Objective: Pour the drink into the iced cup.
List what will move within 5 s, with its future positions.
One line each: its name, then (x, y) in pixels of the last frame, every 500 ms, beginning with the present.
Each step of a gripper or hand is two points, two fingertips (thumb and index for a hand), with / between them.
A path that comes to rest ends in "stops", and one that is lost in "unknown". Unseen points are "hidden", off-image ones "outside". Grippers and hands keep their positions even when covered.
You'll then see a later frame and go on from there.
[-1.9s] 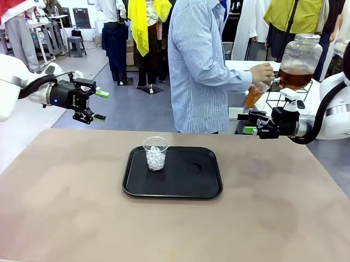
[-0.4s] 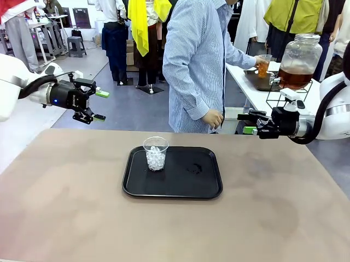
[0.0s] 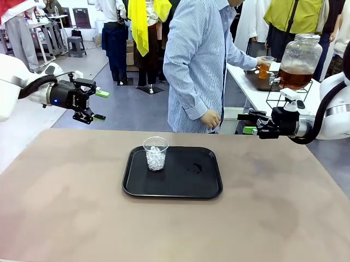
hand on the left: (220, 120)/(218, 126) (204, 130)/(201, 135) (197, 135)/(193, 140) (191, 135)/(187, 141) (168, 134)/(164, 140) (154, 130)/(150, 135) (144, 116)/(151, 130) (149, 124)/(154, 137) (151, 124)/(155, 139) (151, 121)/(155, 137) (151, 120)/(156, 135)
hand on the right: (270, 65)/(268, 62) outside outside outside (217, 123)/(217, 127) (214, 132)/(217, 133) (211, 132)/(214, 134) (211, 131)/(213, 134) (211, 131)/(213, 134) (212, 132)/(215, 134) (215, 132)/(217, 134)
robot's left gripper: (109, 97)/(106, 119) (109, 97)/(106, 119) (109, 97)/(106, 119) (109, 97)/(106, 119) (109, 97)/(106, 119) (109, 97)/(106, 119) (109, 97)/(106, 119) (109, 97)/(106, 119) (109, 97)/(106, 119) (108, 97)/(106, 118) (105, 104)/(108, 114)

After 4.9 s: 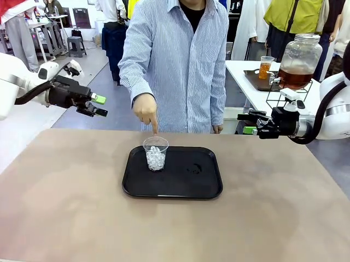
hand on the left: (151, 120)/(156, 135) (151, 119)/(155, 134) (150, 118)/(154, 133) (149, 119)/(153, 134) (149, 119)/(153, 135) (150, 120)/(154, 135) (148, 119)/(152, 135) (146, 118)/(151, 132) (144, 114)/(150, 128) (142, 112)/(148, 125) (140, 120)/(141, 130)
robot's left gripper: (105, 102)/(108, 114) (105, 106)/(107, 115) (103, 116)/(109, 116) (104, 135)/(111, 124) (108, 138)/(112, 126) (108, 138)/(112, 126) (115, 149)/(119, 135) (125, 157)/(128, 143) (134, 159)/(137, 145) (140, 158)/(142, 144) (145, 159)/(147, 146)

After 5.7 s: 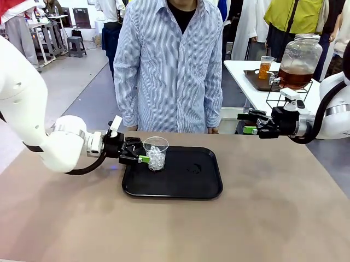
clear plastic cup with ice: (156, 154) (156, 154) (157, 153) (157, 153) (158, 153) (164, 141) (172, 127) (177, 116) stops
hand on the left: (137, 131)/(133, 137) (138, 131)/(134, 137) (140, 130)/(136, 136) (143, 128)/(140, 134) (145, 126)/(141, 131) (146, 127)/(143, 132) (147, 127)/(144, 132) (150, 128)/(146, 132) (158, 124)/(153, 128) (180, 103)/(170, 103) (194, 101)/(176, 103)
hand on the right: (209, 133)/(213, 135) (210, 133)/(213, 135) (211, 132)/(214, 135) (215, 132)/(218, 134) (215, 132)/(219, 134) (216, 132)/(219, 135) (217, 133)/(220, 135) (217, 133)/(221, 135) (219, 132)/(222, 134) (221, 132)/(225, 134) (223, 132)/(226, 134)
robot's left gripper: (150, 161)/(152, 147) (154, 162)/(155, 148) (157, 161)/(159, 148) (161, 164)/(162, 150) (163, 163)/(164, 152) (166, 158)/(167, 148) (181, 133)/(180, 124) (184, 124)/(182, 116) stops

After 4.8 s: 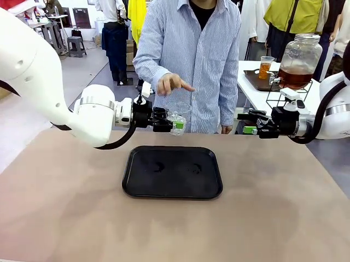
clear plastic cup with ice: (177, 118) (177, 118) (177, 118) (177, 118) (176, 118) (176, 118) (174, 118) (172, 117) (171, 116) (170, 116) (167, 121)
hand on the left: (194, 90)/(179, 88) (190, 109)/(174, 113) (189, 109)/(173, 114) (189, 110)/(173, 114) (188, 110)/(173, 114) (188, 110)/(172, 114) (186, 108)/(170, 113) (184, 106)/(168, 112) (182, 105)/(167, 110) (181, 106)/(166, 111) (179, 111)/(164, 117)
hand on the right: (223, 132)/(226, 134) (223, 132)/(226, 134) (224, 130)/(227, 133) (223, 131)/(226, 133) (221, 131)/(225, 133) (220, 130)/(224, 133) (221, 130)/(225, 133) (222, 130)/(225, 133) (221, 131)/(225, 133) (221, 130)/(224, 133) (214, 128)/(217, 130)
robot's left gripper: (184, 126)/(182, 118) (184, 126)/(182, 118) (184, 126)/(182, 118) (184, 126)/(182, 118) (184, 126)/(182, 118) (181, 126)/(179, 115) (169, 126)/(168, 115) (141, 134)/(143, 123) (119, 134)/(123, 121) stops

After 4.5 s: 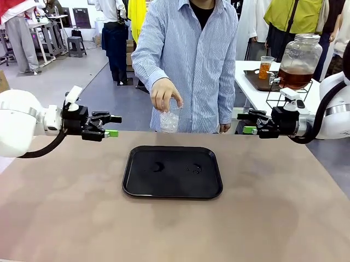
clear plastic cup with ice: (170, 116) (167, 121) (187, 114) (230, 95) (250, 93) (263, 95) (266, 95) stops
hand on the left: (181, 106)/(166, 111) (179, 111)/(164, 117) (195, 104)/(188, 111) (241, 87)/(237, 92) (262, 79)/(258, 84) (274, 74)/(272, 80) (280, 70)/(279, 76) (283, 72)/(283, 77) stops
hand on the right: (221, 130)/(224, 133) (214, 128)/(217, 130) (213, 119)/(217, 123) (227, 95)/(231, 96) (243, 91)/(247, 89) (259, 93)/(262, 90) (262, 93)/(266, 90) stops

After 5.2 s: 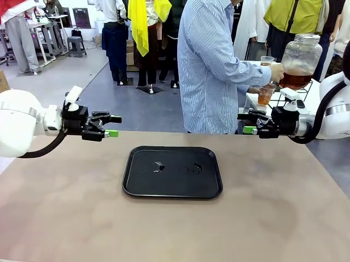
clear plastic cup with ice: (266, 94) (266, 94) (266, 94) (265, 95) (262, 95) (261, 92) (263, 86) (265, 80) (266, 80) (269, 81) (272, 80)
hand on the left: (283, 72)/(283, 77) (283, 72)/(283, 77) (281, 70)/(281, 76) (279, 69)/(278, 75) (277, 69)/(277, 75) (270, 76)/(271, 81) (257, 92)/(256, 98) (243, 108)/(241, 115) (237, 115)/(235, 122) (225, 124)/(222, 131) (211, 134)/(207, 140)
hand on the right: (261, 92)/(265, 89) (262, 92)/(265, 89) (262, 92)/(266, 89) (261, 92)/(265, 89) (258, 91)/(264, 89) (259, 88)/(265, 86) (267, 81)/(270, 78) (275, 74)/(274, 70) (274, 76)/(275, 71) outside outside

